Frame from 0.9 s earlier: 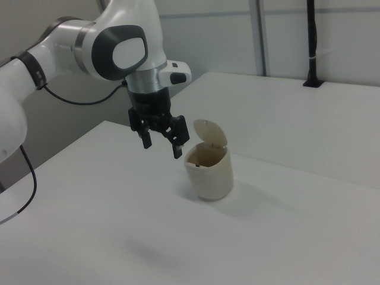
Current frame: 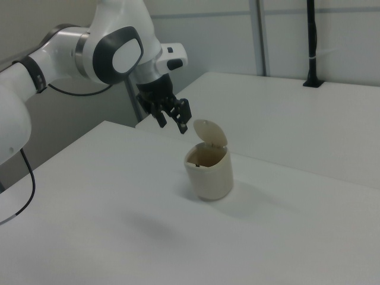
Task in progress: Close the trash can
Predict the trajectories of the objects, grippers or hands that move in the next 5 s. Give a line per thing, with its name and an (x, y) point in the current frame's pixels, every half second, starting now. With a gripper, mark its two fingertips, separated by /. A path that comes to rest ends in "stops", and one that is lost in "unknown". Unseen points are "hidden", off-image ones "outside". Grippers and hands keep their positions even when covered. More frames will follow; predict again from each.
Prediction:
cream trash can lid: (210, 133) (210, 133) (210, 133) (210, 137) (209, 148) (208, 155) stops
gripper: (185, 131)/(165, 125) (194, 110)/(189, 108) (201, 109)/(201, 108) (207, 119)/(207, 119) (207, 151)/(206, 151) (207, 163)/(207, 163) (204, 167)/(200, 165) (196, 153)/(179, 144) (194, 161)/(171, 150) (196, 168)/(172, 158) (193, 170)/(169, 160)

